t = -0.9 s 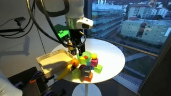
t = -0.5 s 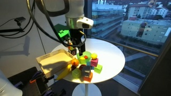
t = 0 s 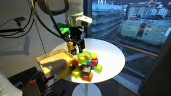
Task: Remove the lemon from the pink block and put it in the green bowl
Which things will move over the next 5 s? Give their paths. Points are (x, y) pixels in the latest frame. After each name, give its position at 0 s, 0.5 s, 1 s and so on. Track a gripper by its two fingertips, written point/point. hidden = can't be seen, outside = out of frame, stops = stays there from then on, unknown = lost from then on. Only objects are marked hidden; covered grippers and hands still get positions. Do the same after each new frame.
gripper: (80, 53)/(75, 46) (83, 46)/(78, 42) (88, 45)/(83, 42) (93, 46)/(87, 43) (97, 48)/(90, 46) (99, 51)/(91, 49) (101, 53)/(92, 51) (101, 56)/(92, 53) (100, 56)/(91, 53) (100, 57)/(91, 54) (97, 58)/(92, 56)

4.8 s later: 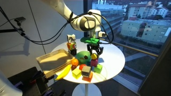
yellow lemon: (94, 56) (93, 55) (91, 54) (89, 54) (86, 55) (84, 58) (85, 58) (87, 58) stops
gripper: (98, 58)/(92, 56) (97, 58)/(92, 56) (96, 55)/(91, 53) (92, 55)/(88, 53) (89, 56)/(85, 54) (87, 57)/(83, 56) (88, 58)/(82, 55) (88, 59)/(82, 56) (84, 58)/(78, 55) (78, 55)/(72, 53) (74, 50)/(68, 48)

